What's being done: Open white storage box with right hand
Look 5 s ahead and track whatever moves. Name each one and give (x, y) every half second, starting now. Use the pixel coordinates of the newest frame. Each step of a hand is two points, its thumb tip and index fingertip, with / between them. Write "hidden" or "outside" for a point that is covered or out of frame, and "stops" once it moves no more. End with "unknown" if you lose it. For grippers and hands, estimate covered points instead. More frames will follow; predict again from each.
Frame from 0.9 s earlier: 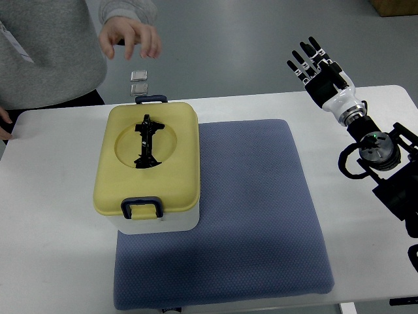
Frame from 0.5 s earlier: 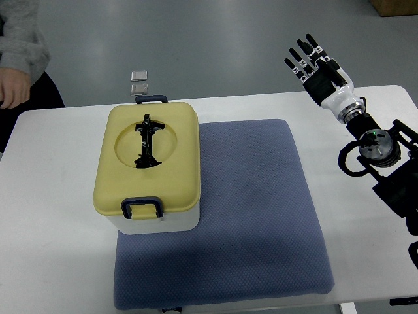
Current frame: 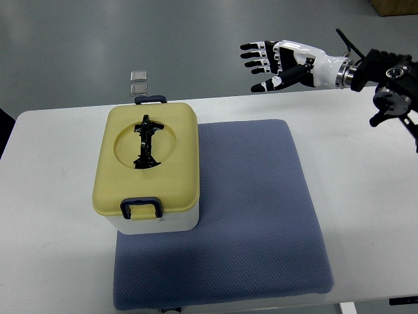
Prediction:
yellow box lid with black handle: (148, 158) (148, 158) (148, 158) (148, 158) (148, 158) (148, 159) (149, 161) (153, 147) (215, 119) (298, 105) (318, 145)
white and black robot hand: (252, 90)/(252, 72) (243, 105)/(197, 73) (218, 118)/(170, 85) (193, 131)/(143, 98) (171, 141)/(122, 110) (163, 140)/(127, 118) (156, 134)/(137, 129) (155, 117)/(138, 115) (220, 87)/(203, 84) (300, 72)/(285, 70) (322, 121)/(305, 118)

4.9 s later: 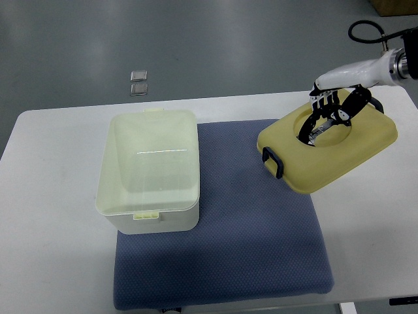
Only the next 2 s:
yellow box lid with black handle: (327, 141) (284, 161) (257, 183) stops
white and black robot hand: (332, 116)/(316, 114) (282, 137)/(259, 132) (261, 159)/(214, 133) (287, 160)/(244, 130) (268, 80)/(265, 52)

